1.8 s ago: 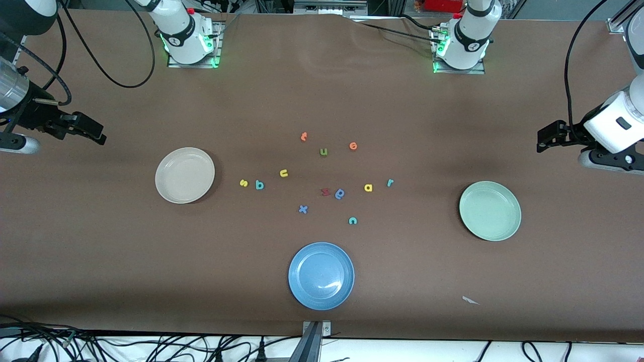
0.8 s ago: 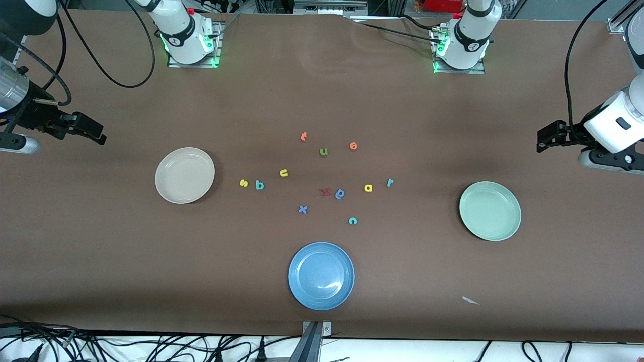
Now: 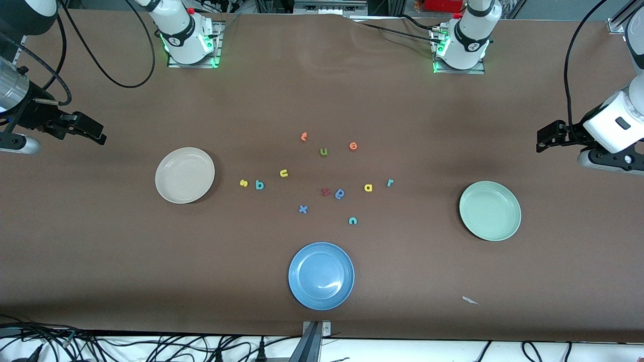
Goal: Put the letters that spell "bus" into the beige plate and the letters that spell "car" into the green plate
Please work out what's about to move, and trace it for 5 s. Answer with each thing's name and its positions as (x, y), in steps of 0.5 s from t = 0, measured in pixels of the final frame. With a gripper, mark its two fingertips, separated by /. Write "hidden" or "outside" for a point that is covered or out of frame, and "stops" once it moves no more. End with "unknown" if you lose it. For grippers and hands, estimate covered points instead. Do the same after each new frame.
robot's left gripper: (538, 149)/(579, 154) (538, 149)/(579, 154) (538, 149)/(579, 154) (538, 149)/(579, 154) (538, 149)/(579, 154) (538, 149)/(579, 154) (538, 149)/(579, 154) (538, 149)/(579, 154) (533, 151)/(573, 157) (477, 183)/(510, 192) (410, 194)/(438, 203)
robot's right gripper: (66, 137)/(103, 141) (67, 137)/(103, 141) (67, 137)/(104, 141) (67, 137)/(104, 141) (68, 135)/(104, 140) (68, 135)/(104, 140) (68, 135)/(104, 140) (70, 133)/(106, 138) (122, 141)/(157, 141) (182, 162)/(209, 161) (228, 180)/(248, 181)

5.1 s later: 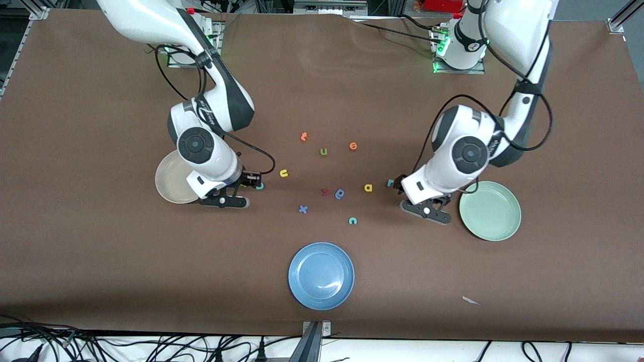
teal letter b: (260, 185) hidden hidden hidden hidden hidden hidden hidden (192, 163) stops
teal letter r: (389, 182) hidden hidden hidden hidden hidden hidden hidden hidden hidden (489, 205)
robot's left gripper: (399, 192)/(427, 201) (379, 182)/(404, 191) (377, 177)/(400, 186) (380, 176)/(397, 182) (380, 177)/(393, 182) (383, 180)/(390, 182) (385, 182)/(390, 183) (432, 194)/(437, 195) (490, 199)/(495, 200) (475, 206)/(496, 211) (400, 199)/(426, 202)
robot's right gripper: (235, 184)/(254, 186) (248, 189)/(264, 189) (250, 187)/(266, 188) (256, 186)/(263, 187) (226, 182)/(234, 182) (185, 174)/(193, 174) (187, 165)/(199, 165) (197, 175)/(224, 179) (234, 179)/(248, 185) (238, 180)/(252, 186) (242, 184)/(248, 187)

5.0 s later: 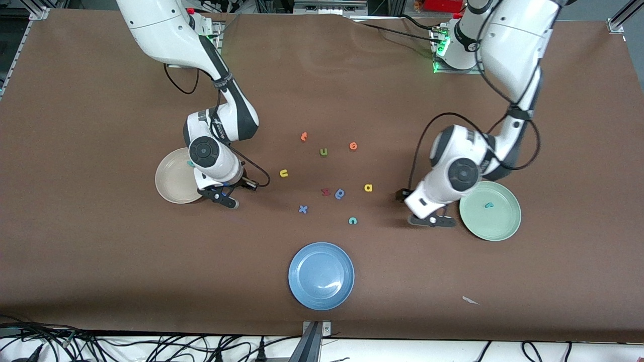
yellow letter a: (368, 187) hidden hidden hidden hidden hidden hidden hidden (482, 216) stops
robot's left gripper: (400, 199)/(426, 202) (360, 192)/(386, 193) (356, 189)/(378, 190) (361, 189)/(373, 189) (364, 188)/(372, 189) (433, 206)/(441, 208) (482, 211)/(491, 215) (448, 212)/(475, 219) (384, 219)/(412, 220) (348, 224)/(375, 221) (342, 219)/(366, 217)
robot's right gripper: (242, 184)/(248, 187) (204, 181)/(211, 183) (174, 178)/(182, 179) (168, 178)/(192, 181) (229, 172)/(253, 184) (269, 166)/(285, 184) (276, 169)/(286, 182) (282, 172)/(289, 180) (268, 177)/(273, 182) (211, 180)/(218, 184) (194, 180)/(201, 182)

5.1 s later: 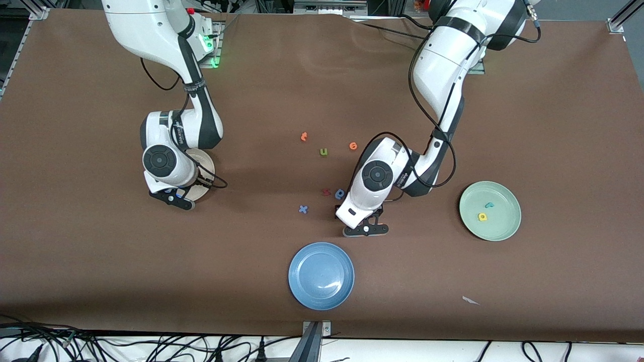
robot's left gripper: (341, 218)/(364, 217) (345, 219)/(361, 218) (348, 220)/(358, 219) (357, 221)/(365, 220) (419, 219)/(428, 220) (480, 216)/(489, 218) (490, 211)/(498, 213) (482, 203)/(501, 209) (500, 182)/(532, 191) (523, 145)/(560, 153) (540, 131)/(581, 140)
robot's right gripper: (192, 178)/(202, 183) (180, 174)/(207, 184) (155, 170)/(188, 175) (134, 153)/(169, 155) (86, 142)/(123, 145) (57, 124)/(96, 125) (66, 122)/(104, 123) stops

